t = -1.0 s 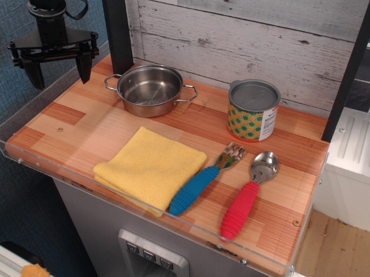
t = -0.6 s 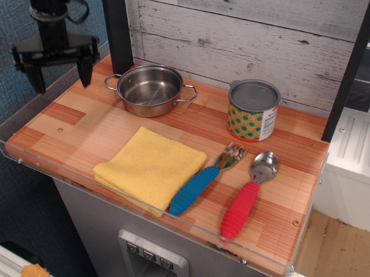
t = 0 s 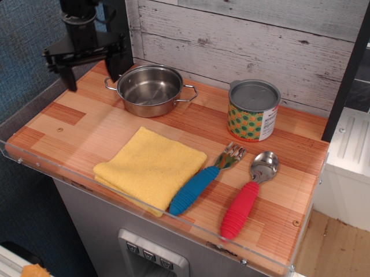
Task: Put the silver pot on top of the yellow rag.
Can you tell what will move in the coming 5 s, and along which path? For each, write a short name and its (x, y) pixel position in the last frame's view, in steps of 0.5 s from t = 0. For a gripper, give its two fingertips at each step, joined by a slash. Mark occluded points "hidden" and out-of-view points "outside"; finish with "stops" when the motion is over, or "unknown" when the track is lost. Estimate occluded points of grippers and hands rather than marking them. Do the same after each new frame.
silver pot: (150, 91) (150, 91) (150, 91) (152, 92) (161, 96) (156, 96) (151, 91) (151, 114) (156, 143) (153, 148) (147, 157)
black robot gripper: (74, 91)/(115, 82) (104, 100)/(142, 88) (113, 109)/(150, 98) (122, 112)/(148, 103) (130, 114)/(139, 110) (122, 110)/(131, 107) (113, 102)/(124, 100) (113, 117)/(123, 118) (119, 138)/(128, 141) (117, 143)/(126, 146) (112, 149)/(121, 154)

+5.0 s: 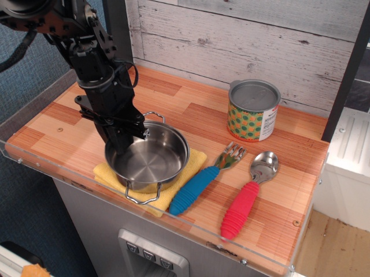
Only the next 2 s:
black robot gripper: (112, 149)/(121, 154) (104, 147)/(121, 153) (96, 145)/(122, 152) (93, 120)/(128, 126) (99, 91)/(141, 97)

